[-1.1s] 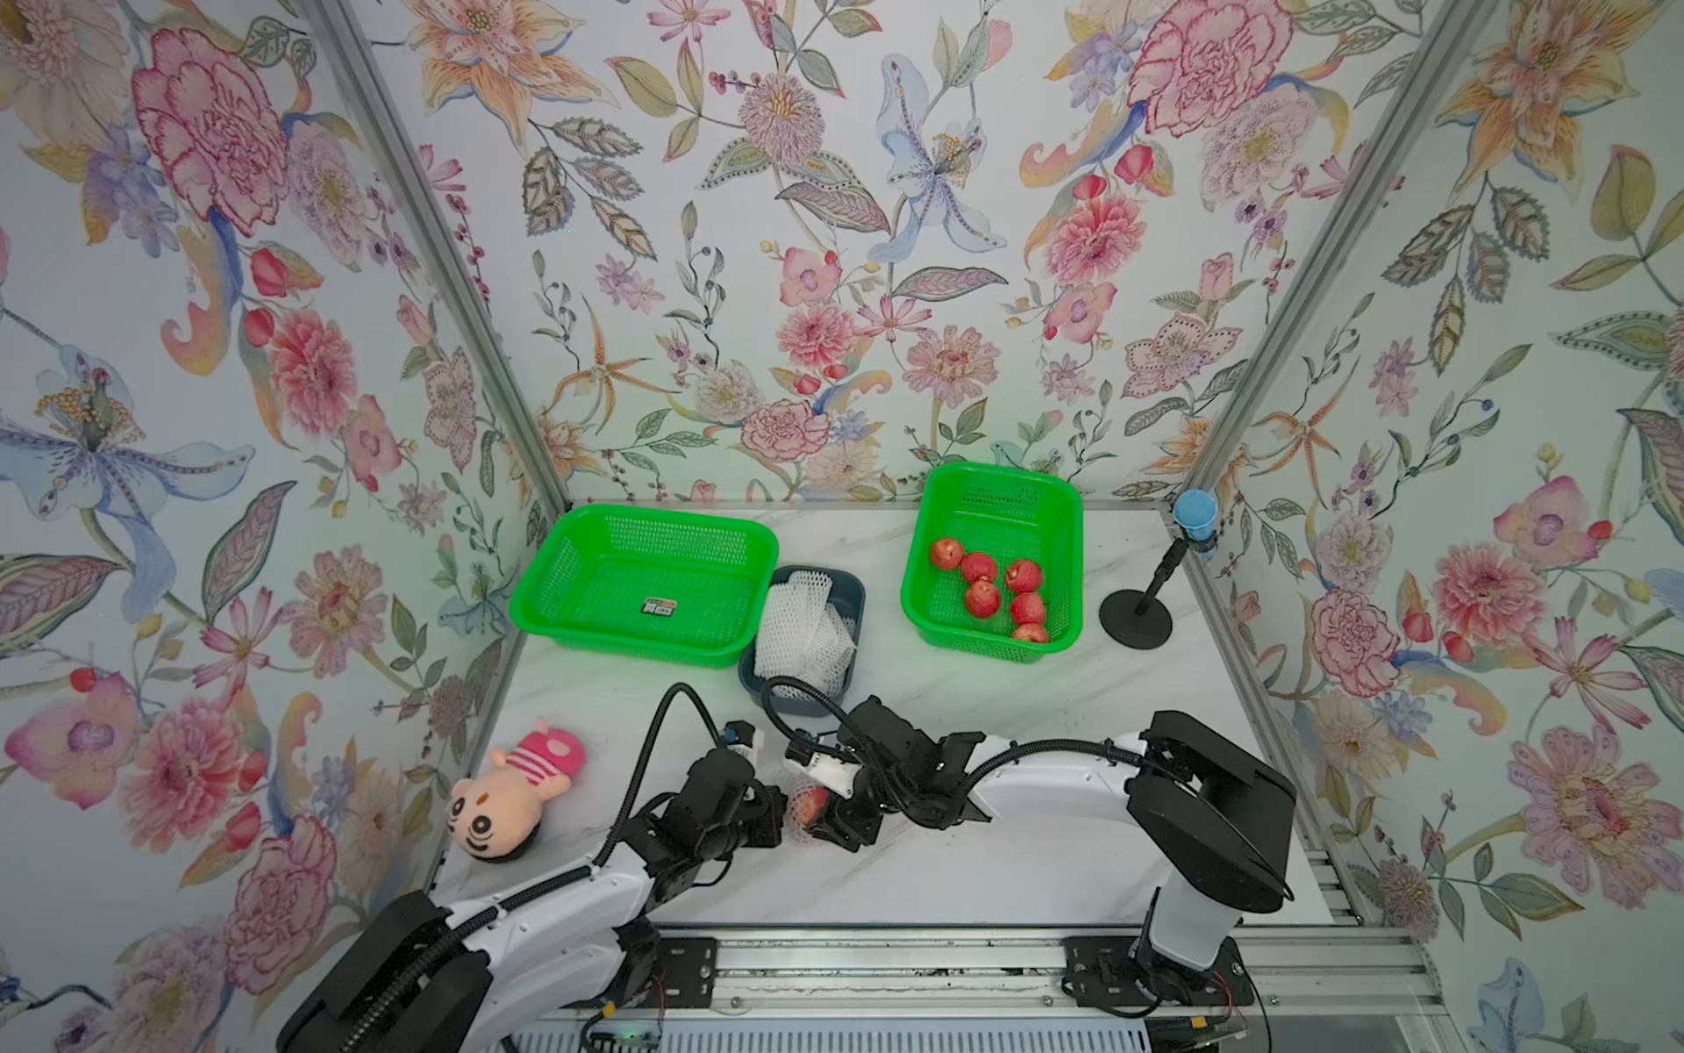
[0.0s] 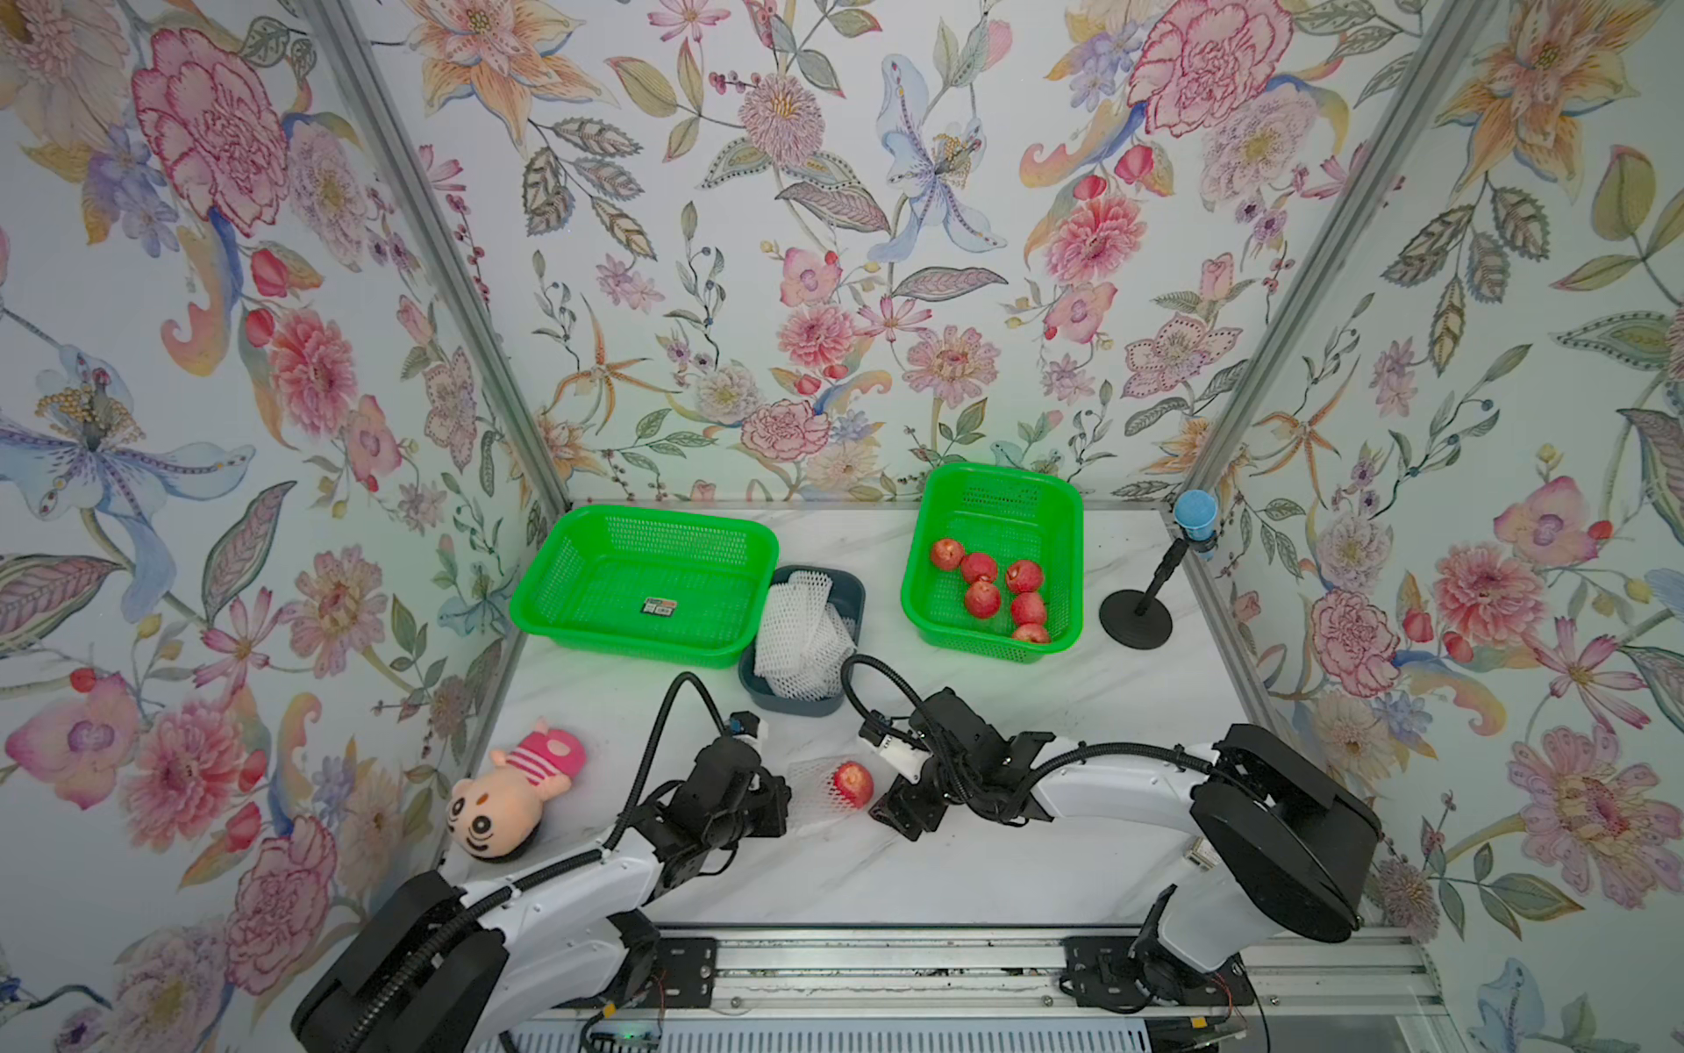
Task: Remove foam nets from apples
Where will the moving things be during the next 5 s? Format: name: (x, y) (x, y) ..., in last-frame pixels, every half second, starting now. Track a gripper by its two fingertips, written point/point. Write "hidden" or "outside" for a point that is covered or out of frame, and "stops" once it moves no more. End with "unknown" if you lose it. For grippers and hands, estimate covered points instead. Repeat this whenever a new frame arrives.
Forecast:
red apple: (850, 784) (853, 775) (856, 766) (858, 762) (858, 764) (856, 766) (859, 764) (900, 742) hidden hidden hidden
robot's left gripper: (786, 793)/(789, 793) (786, 792)/(789, 792) (785, 791)/(789, 791) (784, 796)/(789, 796) (785, 795)/(789, 795) (784, 791)/(789, 791) (783, 790)/(787, 790) (784, 787)/(788, 787) (796, 787)/(802, 787) (807, 768)/(812, 770) (807, 763)/(813, 765)
robot's right gripper: (873, 814)/(899, 769) (840, 791)/(865, 743) (847, 788)/(873, 744) (883, 774)/(913, 736) (846, 769)/(873, 728) (840, 761)/(868, 727) (842, 771)/(861, 745) (887, 755)/(906, 734) (948, 626)/(973, 615) (970, 543)/(999, 544) (980, 525)/(1014, 528)

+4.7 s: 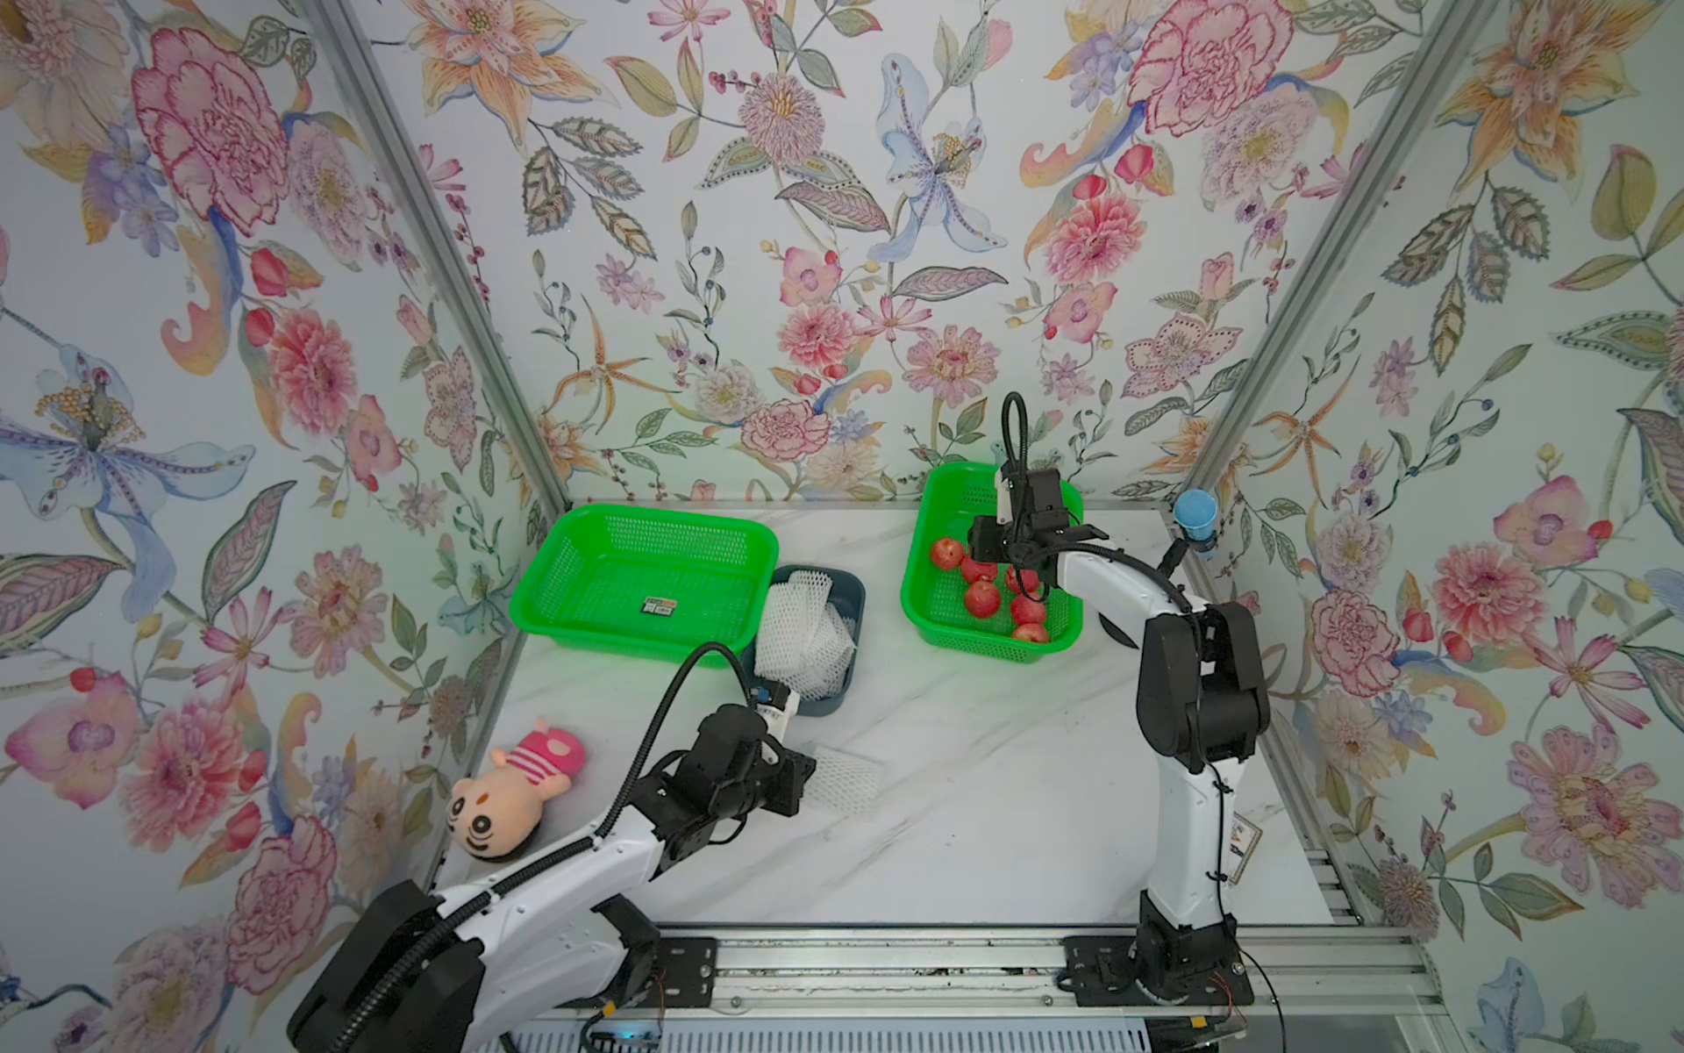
white foam net: (842, 779) (839, 777) (846, 772) (858, 712) (827, 658) (814, 652) (802, 663) stops
robot's left gripper: (810, 764)/(815, 765) (808, 762)/(813, 764) (820, 753)/(821, 753) (832, 703)/(834, 703) (805, 613)/(806, 613) (785, 623)/(786, 623) (779, 649)/(780, 649) (734, 639)/(780, 632) (694, 630)/(757, 624) (605, 633)/(679, 620) (540, 720)/(614, 689)
robot's right gripper: (971, 535)/(1000, 536) (992, 531)/(1029, 535) (986, 566)/(1036, 569) (946, 589)/(1001, 575) (922, 613)/(973, 592) (849, 614)/(863, 606) (802, 653)/(814, 645) (788, 661)/(801, 653) (788, 651)/(825, 623) (928, 619)/(981, 589) (1037, 673)/(1104, 660)

